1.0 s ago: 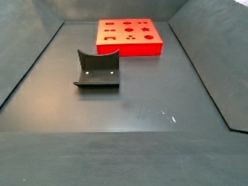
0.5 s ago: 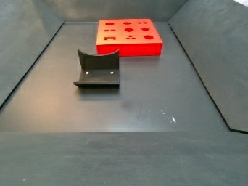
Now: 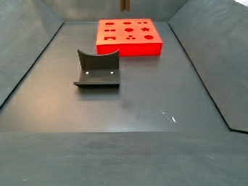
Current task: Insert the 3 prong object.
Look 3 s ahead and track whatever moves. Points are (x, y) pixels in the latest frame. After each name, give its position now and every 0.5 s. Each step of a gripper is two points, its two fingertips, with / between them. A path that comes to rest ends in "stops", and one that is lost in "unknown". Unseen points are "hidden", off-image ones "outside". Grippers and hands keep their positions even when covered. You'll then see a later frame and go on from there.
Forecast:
brown three-prong peg: (125, 2) (129, 6) (130, 15) (130, 18) (131, 20) (131, 21) (131, 22)
robot gripper: outside outside (122, 15)/(138, 16) (123, 16)/(138, 17) (123, 18)/(139, 18) (123, 19)/(139, 19) (124, 20)/(140, 21)

